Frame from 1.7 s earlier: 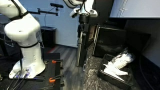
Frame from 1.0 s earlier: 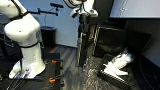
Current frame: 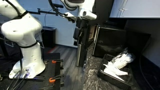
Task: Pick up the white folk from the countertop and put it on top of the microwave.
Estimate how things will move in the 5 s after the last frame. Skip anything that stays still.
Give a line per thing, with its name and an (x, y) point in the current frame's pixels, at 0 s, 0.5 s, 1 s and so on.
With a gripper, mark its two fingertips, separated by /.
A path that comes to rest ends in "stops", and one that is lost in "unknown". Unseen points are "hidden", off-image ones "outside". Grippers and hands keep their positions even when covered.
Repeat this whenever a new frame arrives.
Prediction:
gripper: (76, 45)/(80, 44) (75, 46)/(80, 44) (78, 53)/(87, 50) (83, 64)/(97, 61) (83, 65)/(98, 63) (83, 73)/(100, 72) outside outside outside outside outside

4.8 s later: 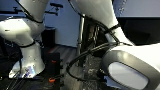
white plastic fork: hidden hidden hidden hidden hidden hidden hidden (109, 68) (103, 59) (101, 49) (106, 38)
gripper: outside outside outside outside outside outside (114, 88)/(115, 87) (103, 61)/(104, 61) (99, 54)/(99, 54) (100, 51)/(101, 50) (106, 39)/(105, 38)

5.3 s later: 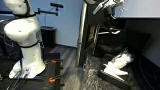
white plastic fork: (110, 33) (111, 29) (112, 29) (112, 26) (111, 23) (109, 23) (109, 23) (110, 23) (112, 24) (114, 24) (114, 24)
gripper: (110, 33)/(110, 33) (112, 29)/(111, 29) (113, 29)/(112, 30) (113, 28)/(112, 28) (112, 21)/(111, 22) (110, 23)/(109, 23) (110, 23)/(109, 23) (110, 24)/(109, 24) (112, 25)/(110, 25) (115, 24)/(108, 24) (114, 25)/(105, 25)

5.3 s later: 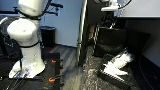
gripper: (113, 26)/(104, 26) (113, 26)/(105, 26) (113, 25)/(105, 26) (114, 24)/(107, 25) (115, 23)/(107, 24) (113, 24)/(109, 24) (111, 24)/(111, 24) (108, 23)/(108, 23) (104, 24)/(104, 24) (100, 23)/(100, 23) (99, 24)/(99, 24)

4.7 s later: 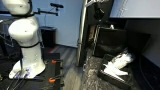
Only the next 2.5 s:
gripper: (99, 24)/(99, 24) (98, 25)/(98, 25) (86, 26)/(86, 26) (79, 31)/(79, 31) (77, 36)/(77, 36) (77, 39)/(77, 39)

